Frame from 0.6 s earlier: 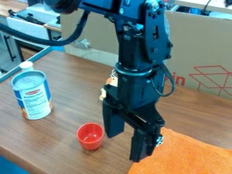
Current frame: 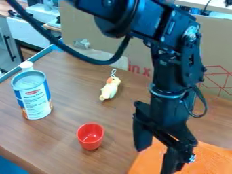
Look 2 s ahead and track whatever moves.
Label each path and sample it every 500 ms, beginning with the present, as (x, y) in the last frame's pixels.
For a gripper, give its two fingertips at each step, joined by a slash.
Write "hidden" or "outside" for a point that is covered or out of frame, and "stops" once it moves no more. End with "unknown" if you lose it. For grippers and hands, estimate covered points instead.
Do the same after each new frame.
orange cloth: (187, 171) (187, 171) (187, 170) (191, 163) (203, 137)
black robot gripper: (143, 149)/(169, 173) (155, 159)/(184, 173) (163, 168)/(195, 173) (173, 164)/(203, 170) (187, 134)/(212, 151)

